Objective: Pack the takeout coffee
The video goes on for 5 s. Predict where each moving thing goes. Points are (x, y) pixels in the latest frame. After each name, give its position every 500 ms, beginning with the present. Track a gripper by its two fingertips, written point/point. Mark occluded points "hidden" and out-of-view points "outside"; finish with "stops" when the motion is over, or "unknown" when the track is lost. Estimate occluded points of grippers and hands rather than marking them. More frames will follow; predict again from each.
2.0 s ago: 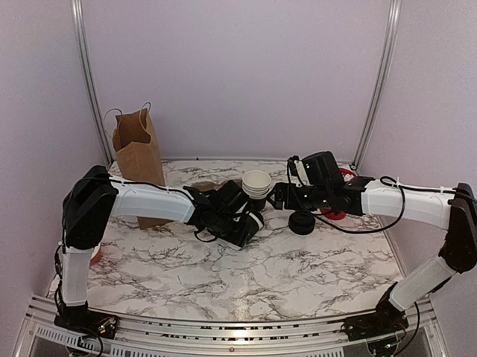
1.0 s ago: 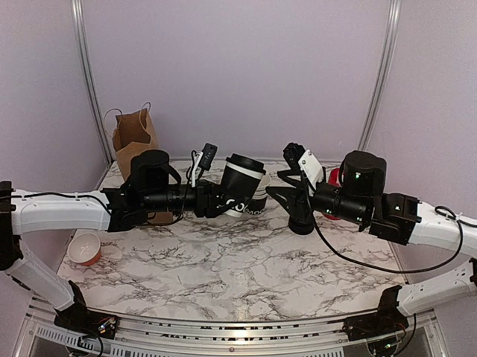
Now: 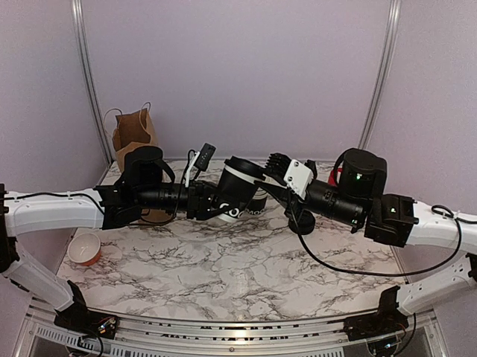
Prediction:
black lidded coffee cup: (237, 189) (235, 189) (235, 183) (239, 176) (239, 176) (238, 177) (238, 182) (238, 180) (237, 175) stops
robot's left gripper: (234, 199)/(239, 204) (232, 200)/(237, 204) (231, 196)/(238, 199) (233, 183)/(240, 186) (236, 189)/(239, 192) (236, 188)/(238, 191) (237, 193)/(238, 196) (236, 191)/(238, 193) (235, 187)/(237, 189) (237, 188)/(240, 190) (238, 185)/(241, 188)
robot's right gripper: (256, 181)/(260, 171) (253, 180)/(256, 174) (250, 173)/(250, 173) (251, 180)/(258, 169) (262, 174)/(271, 160) (259, 175)/(267, 162) (248, 174)/(253, 162) (252, 174)/(260, 160) (255, 174)/(263, 160) (246, 166)/(250, 160) (240, 170)/(247, 159)

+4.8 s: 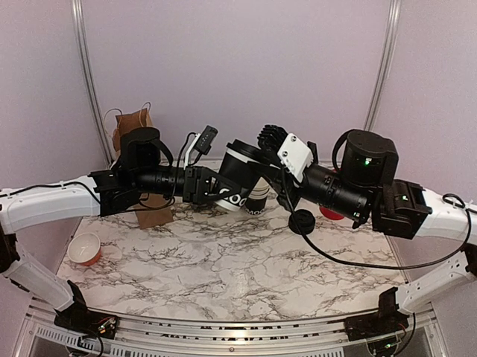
black lidded coffee cup: (238, 175) (238, 171) (229, 163) (230, 168) (234, 177) (236, 181) (239, 189) (245, 196) (264, 205) (304, 234) (323, 241)
robot's left gripper: (238, 186)/(241, 188) (232, 179)/(239, 184) (220, 167)/(234, 177) (219, 170)/(237, 185) (221, 177)/(239, 194) (226, 184)/(243, 204) (229, 191)/(245, 211) (227, 188)/(250, 216) (224, 188)/(249, 217) (221, 188)/(246, 214) (219, 186)/(244, 212)
robot's right gripper: (245, 168)/(251, 158) (248, 174)/(258, 157) (260, 177)/(272, 158) (253, 156)/(265, 141) (255, 152)/(265, 143) (248, 164)/(255, 157) (241, 190)/(248, 182) (242, 189)/(247, 184) (256, 195)/(264, 191) (307, 235)/(322, 231) (315, 240)/(340, 236)

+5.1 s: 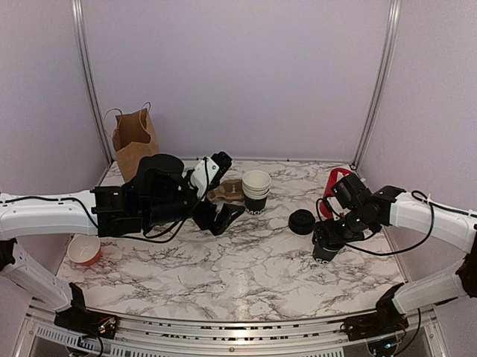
brown paper bag: (142, 170) (142, 170) (142, 170) (142, 170) (142, 170) (143, 170) (144, 169) (143, 170) (141, 172) (140, 175) (152, 176)
robot's left gripper: (218, 184)/(243, 209) (216, 182)/(241, 206) (206, 173)/(233, 191) (150, 129)/(183, 122) (91, 136)/(122, 120) (97, 154)/(123, 142) (109, 155)/(123, 148) (111, 151)/(117, 148) (111, 152)/(111, 152) (111, 155)/(111, 155) (115, 153)/(115, 153)
robot's right gripper: (314, 241)/(341, 236) (313, 229)/(341, 225) (316, 204)/(344, 201) (296, 170)/(323, 169) (286, 172)/(311, 169) (288, 169)/(314, 166) (289, 172)/(314, 169) (288, 172)/(313, 170) (287, 172)/(312, 170) (285, 175)/(310, 173) (283, 174)/(307, 171)

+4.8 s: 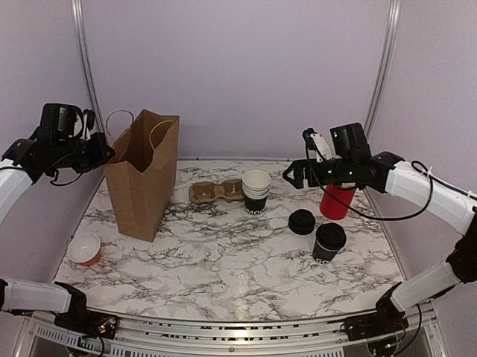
brown paper bag: (142, 175) (163, 178) (186, 187) (201, 193) (206, 203) (203, 212) (201, 218) stops
robot's left gripper: (114, 153)/(114, 153) (118, 154)/(118, 154) (139, 164)/(139, 164) (158, 169)/(158, 169) (165, 177)/(165, 177) (170, 189)/(177, 181) (165, 181)/(177, 171) (123, 150)/(140, 144) (126, 163)/(142, 152) (132, 165)/(147, 154) (133, 168)/(148, 156)
robot's right gripper: (284, 175)/(308, 173) (282, 173)/(307, 171) (283, 173)/(307, 170) (283, 173)/(308, 170) (268, 185)/(292, 179) (251, 192)/(275, 184) (243, 187)/(267, 180) (263, 181)/(291, 173) (296, 208)/(325, 200) (319, 237)/(347, 229) (321, 238)/(346, 230)

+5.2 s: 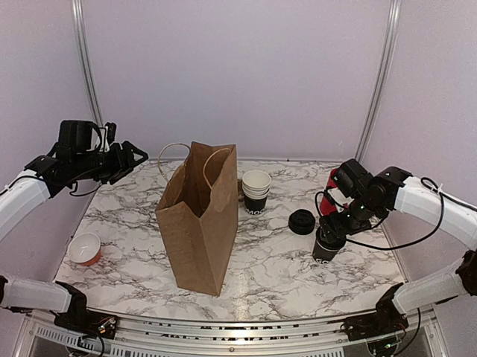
black lidded coffee cup: (328, 243) (328, 243) (327, 240) (321, 220) (309, 174) (280, 126) (251, 114) (233, 116) (222, 141) (233, 176) (236, 196)
robot's left gripper: (132, 168)/(147, 156) (131, 168)/(146, 157) (130, 168)/(145, 156) (131, 168)/(145, 156) (135, 170)/(148, 159) (152, 176)/(165, 168) (149, 177)/(161, 173) (167, 182)/(182, 183) (176, 178)/(181, 179) (178, 163)/(178, 163) (203, 161)/(203, 161)
robot's right gripper: (322, 237)/(347, 229) (322, 237)/(343, 230) (321, 237)/(340, 231) (320, 218)/(339, 213) (313, 169)/(331, 168) (284, 112)/(301, 113) (253, 101)/(270, 102) (243, 105)/(257, 105) (230, 126)/(242, 124) (244, 165)/(256, 161) (239, 198)/(253, 188)

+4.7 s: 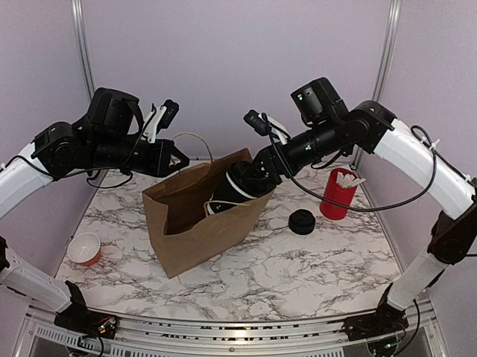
black lidded coffee cup: (237, 189) (235, 200) (233, 205) (229, 197) (229, 211) hidden hidden hidden hidden hidden hidden
brown paper bag: (203, 212) (209, 218) (215, 222) (218, 219) (215, 214) (201, 213) (189, 211) (185, 213) (185, 213) (188, 214) (202, 219)
robot's left gripper: (187, 162)/(188, 162) (208, 161)/(208, 161) (221, 163)/(222, 163) (217, 151)/(217, 151) (199, 161)/(199, 161) (170, 160)/(170, 160) (156, 162)/(156, 162) (156, 166)/(156, 166) (155, 165)/(155, 165) (151, 166)/(151, 166) (157, 171)/(158, 171)
robot's right gripper: (242, 181)/(255, 173) (241, 200)/(256, 189) (231, 205)/(248, 192) (235, 186)/(255, 177) (225, 212)/(244, 202) (209, 221)/(226, 209) (192, 232)/(208, 219) (183, 243)/(198, 231) (178, 244)/(196, 230) (177, 236)/(199, 216) (177, 213)/(200, 192)

